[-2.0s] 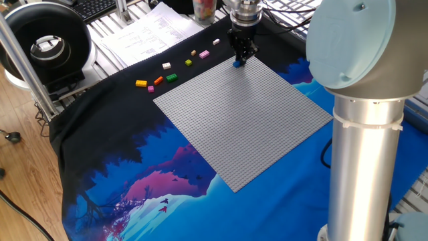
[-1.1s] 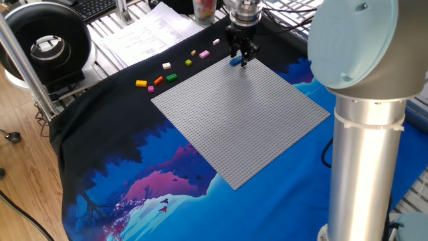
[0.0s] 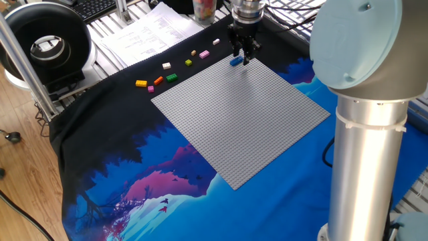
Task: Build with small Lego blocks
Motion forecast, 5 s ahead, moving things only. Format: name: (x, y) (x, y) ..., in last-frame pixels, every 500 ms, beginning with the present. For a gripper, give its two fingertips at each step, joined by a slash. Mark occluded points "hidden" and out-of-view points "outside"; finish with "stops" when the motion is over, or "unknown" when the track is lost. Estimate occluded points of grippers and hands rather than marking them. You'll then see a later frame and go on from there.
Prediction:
gripper: (243, 63)/(238, 58) (241, 55)/(241, 55) (240, 55)/(239, 55) (238, 56)/(237, 56) (238, 58)/(238, 58) (239, 59)/(238, 58) (239, 59)/(238, 59) (239, 59)/(238, 59) (239, 59)/(239, 59) (240, 59)/(239, 59) (248, 58)/(238, 48)

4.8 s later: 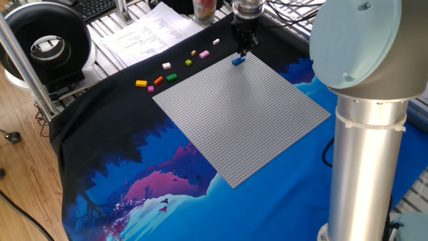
gripper: (246, 58)/(238, 49) (248, 58)/(236, 47) (240, 59)/(230, 50) (232, 57)/(224, 50) (226, 55)/(218, 47) (222, 56)/(213, 47) (221, 56)/(212, 46) (218, 55)/(210, 45) (213, 56)/(205, 45) (209, 56)/(201, 47) (211, 58)/(202, 50)

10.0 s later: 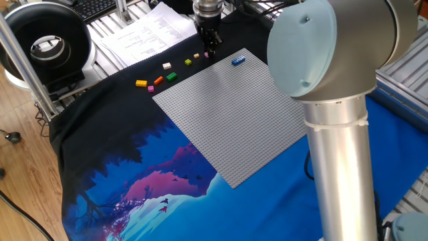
long pink Lego brick: (209, 54) (211, 55) (214, 57) (216, 56) (218, 56) (218, 57) (218, 57) (216, 56) (220, 61) (222, 63) (224, 65)
gripper: (210, 55)/(208, 53) (212, 57)/(210, 55) (213, 58)/(212, 56) (216, 58)/(214, 56) (219, 58)/(218, 56) (220, 58)/(220, 57) (215, 56)/(215, 55) (216, 57)/(215, 56) (222, 61)/(220, 59) (223, 64)/(221, 62) (225, 67)/(223, 64)

